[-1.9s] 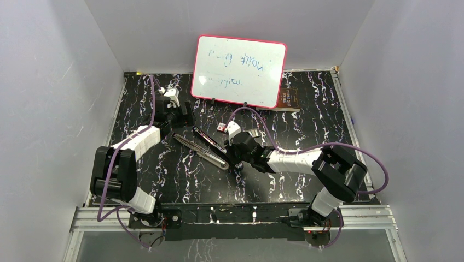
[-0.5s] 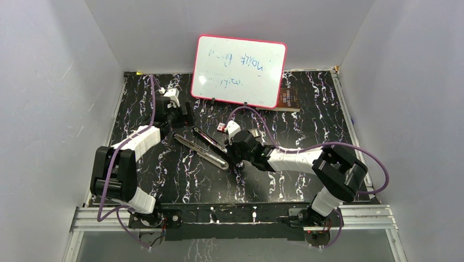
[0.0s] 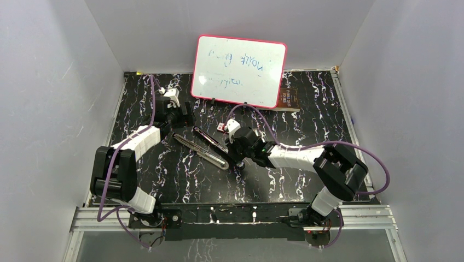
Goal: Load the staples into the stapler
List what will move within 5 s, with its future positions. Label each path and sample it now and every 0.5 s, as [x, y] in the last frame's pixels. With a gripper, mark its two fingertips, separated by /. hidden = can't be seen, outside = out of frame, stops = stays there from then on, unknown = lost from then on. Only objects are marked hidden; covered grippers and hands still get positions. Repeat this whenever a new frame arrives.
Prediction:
robot's left gripper: [178, 121]/[196, 118] [178, 121]/[196, 118] [178, 121]/[196, 118] [178, 121]/[196, 118] [178, 121]/[196, 118] [178, 121]/[196, 119] [178, 117]/[196, 114] [185, 118]/[200, 111] [198, 131]/[207, 119] [209, 133]/[214, 120] [210, 127]/[214, 119]

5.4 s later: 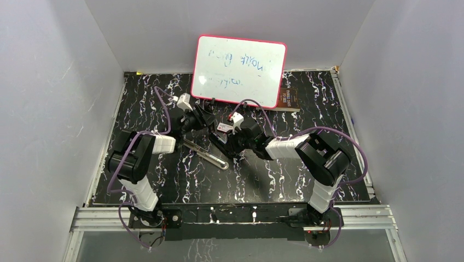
robot's left gripper: [210, 118]/[216, 116] [212, 120]/[221, 121] [212, 124]/[224, 127] [213, 126]/[226, 129] [214, 127]/[227, 131] [219, 121]/[232, 125] [204, 114]/[219, 115] [180, 133]/[194, 125] [180, 136]/[193, 127] [184, 149]/[194, 136] [190, 141]/[195, 131]
robot's right gripper: [225, 147]/[227, 146] [226, 147]/[228, 145] [226, 146]/[228, 144] [226, 146]/[228, 144] [226, 148]/[230, 143] [228, 148]/[233, 141] [235, 149]/[240, 142] [219, 164]/[223, 156] [219, 163]/[220, 160] [216, 161]/[217, 159] [214, 161]/[216, 159]

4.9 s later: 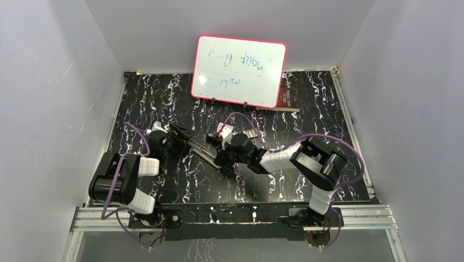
beige and silver stapler: [202, 151] [203, 151] [205, 153] [206, 154] [209, 155] [214, 156] [215, 157] [217, 158] [216, 159] [213, 160] [212, 161]
robot's left gripper: [189, 143]/[195, 131] [189, 135]/[194, 130] [189, 131]/[195, 128] [192, 128]/[204, 127] [193, 127]/[206, 126] [187, 120]/[205, 125] [203, 136]/[211, 150] [211, 149]/[214, 162] [208, 156]/[210, 163] [204, 166]/[206, 170] [205, 162]/[208, 164]
robot's right gripper: [214, 161]/[216, 159] [214, 161]/[216, 159] [212, 160]/[214, 158] [211, 158]/[212, 157] [212, 158]/[213, 157] [225, 164]/[229, 158] [234, 166]/[240, 157] [237, 170]/[243, 161] [238, 170]/[244, 161] [237, 159]/[245, 155] [230, 148]/[238, 149]

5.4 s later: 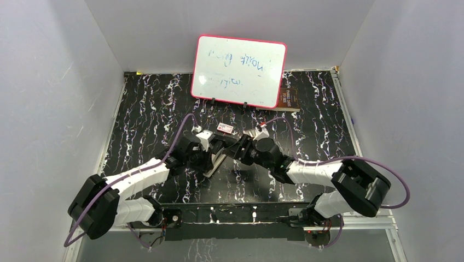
beige and silver stapler: [215, 164] [221, 166] [222, 167] [223, 167] [225, 166] [231, 168] [251, 158] [256, 155] stops
robot's left gripper: [209, 165]/[213, 167] [216, 169]/[220, 170] [218, 170]/[221, 172] [219, 170]/[223, 172] [220, 169]/[224, 171] [222, 171]/[224, 175] [245, 151]/[248, 164] [230, 128]/[233, 148] [219, 130]/[222, 144] [217, 138]/[218, 141] [207, 150]/[210, 153]
robot's right gripper: [224, 150]/[232, 154] [222, 153]/[230, 159] [221, 151]/[228, 158] [222, 152]/[227, 159] [225, 152]/[232, 160] [256, 151]/[266, 156] [272, 145]/[283, 149] [269, 147]/[280, 151] [261, 152]/[273, 153] [258, 151]/[271, 152] [241, 138]/[252, 143]

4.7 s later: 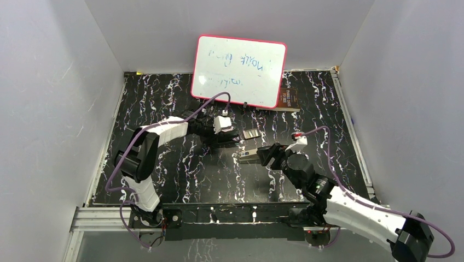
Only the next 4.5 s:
black stapler: [223, 140] [215, 151] [215, 155] [215, 159] [215, 159] [215, 159] [215, 159] [214, 156] [213, 151] [214, 149]
robot's left gripper: [217, 139]/[217, 142] [207, 151]/[210, 154] [210, 161]/[213, 163] [210, 161]/[213, 162] [210, 162]/[214, 163] [211, 162]/[214, 163] [211, 162]/[214, 163] [209, 157]/[213, 159] [206, 146]/[210, 154] [202, 122]/[214, 140]
robot's right gripper: [258, 150]/[270, 151] [238, 137]/[248, 142] [219, 138]/[226, 145] [215, 147]/[222, 154] [214, 145]/[221, 151] [214, 147]/[221, 154] [213, 149]/[218, 154] [215, 145]/[223, 153] [235, 139]/[245, 144] [258, 136]/[274, 138]

